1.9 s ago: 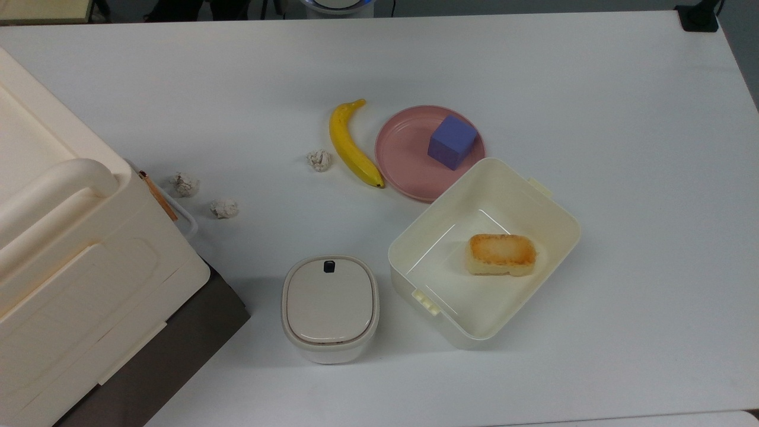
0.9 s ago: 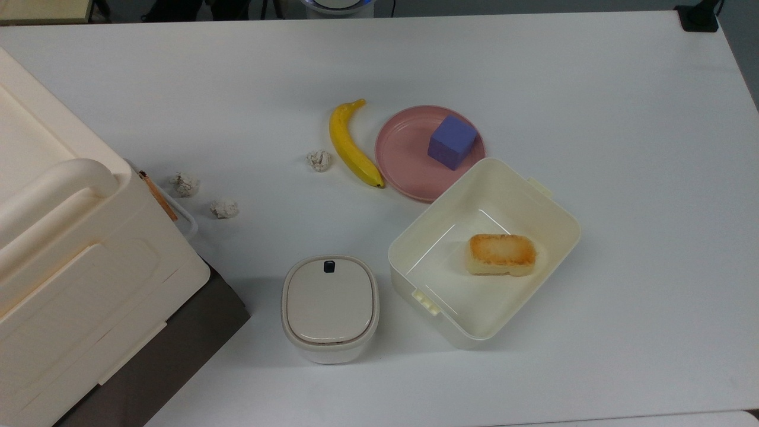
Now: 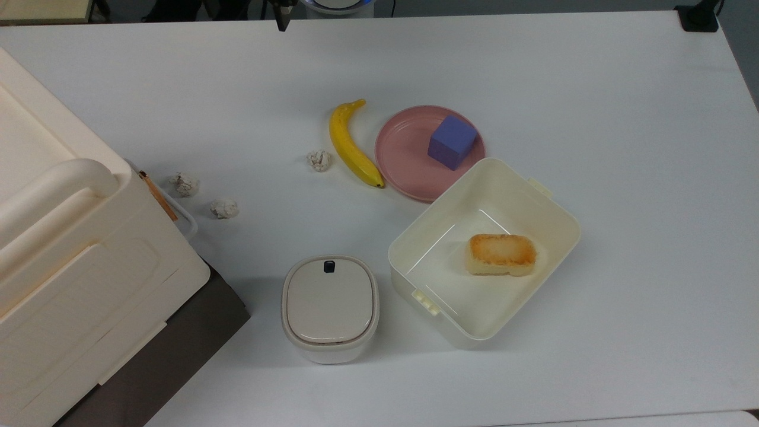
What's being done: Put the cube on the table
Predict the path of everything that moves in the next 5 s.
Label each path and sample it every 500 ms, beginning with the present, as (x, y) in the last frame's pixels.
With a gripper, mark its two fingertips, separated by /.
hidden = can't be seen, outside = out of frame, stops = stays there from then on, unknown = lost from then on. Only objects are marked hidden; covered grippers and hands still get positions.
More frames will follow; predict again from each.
purple cube: (452, 142) (452, 142) (452, 142) (452, 142) (452, 142) (452, 142) (450, 143) (432, 152) (415, 157) (400, 154) (395, 151)
pink plate: (431, 153) (431, 153) (431, 153) (431, 153) (431, 153) (431, 153) (429, 153) (418, 150) (405, 147) (395, 146) (395, 146)
yellow banana: (350, 145) (350, 145) (350, 145) (350, 145) (350, 145) (350, 145) (349, 145) (345, 145) (339, 147) stops
gripper: (220, 9)/(284, 21) (257, 29)/(323, 31) (315, 56)/(372, 47) (365, 62)/(414, 47) (392, 94)/(438, 85) (404, 106)/(452, 113) (419, 115)/(464, 136) (434, 133)/(475, 157) (440, 145)/(459, 157) (435, 151)/(454, 164) (406, 134)/(447, 164)

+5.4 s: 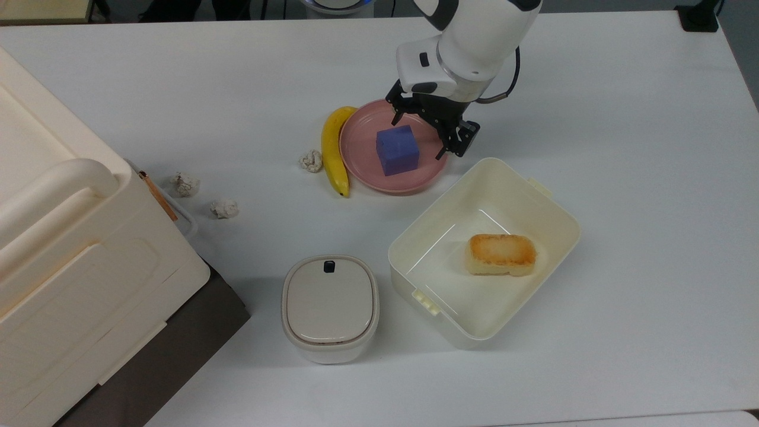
purple cube: (397, 151) (397, 151) (396, 149) (392, 149) (391, 147) (388, 143) (364, 151) (320, 162) (276, 162) stops
gripper: (397, 125)/(438, 156) (386, 114)/(420, 152) (387, 117)/(411, 159) (376, 119)/(398, 162) (375, 119)/(396, 162) (377, 132)/(390, 159) (361, 139)/(373, 165) (309, 151)/(317, 179) (291, 141)/(299, 189) (289, 140)/(298, 188) (267, 104)/(291, 151)

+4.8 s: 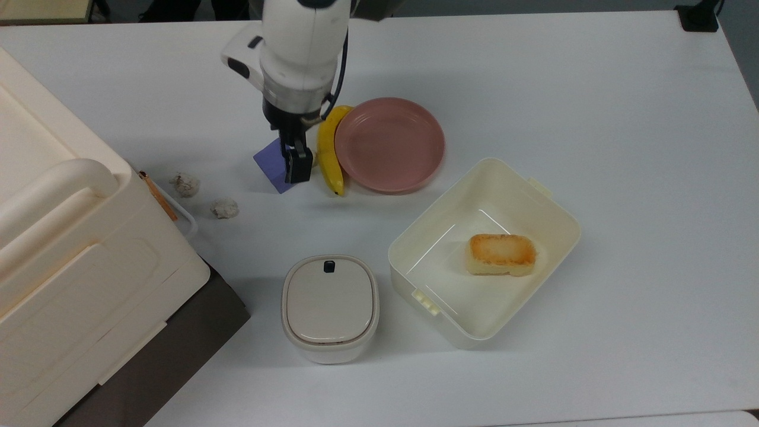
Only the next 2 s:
gripper: (276, 129)/(289, 177) (259, 74)/(303, 112) (212, 11)/(275, 30) outside outside

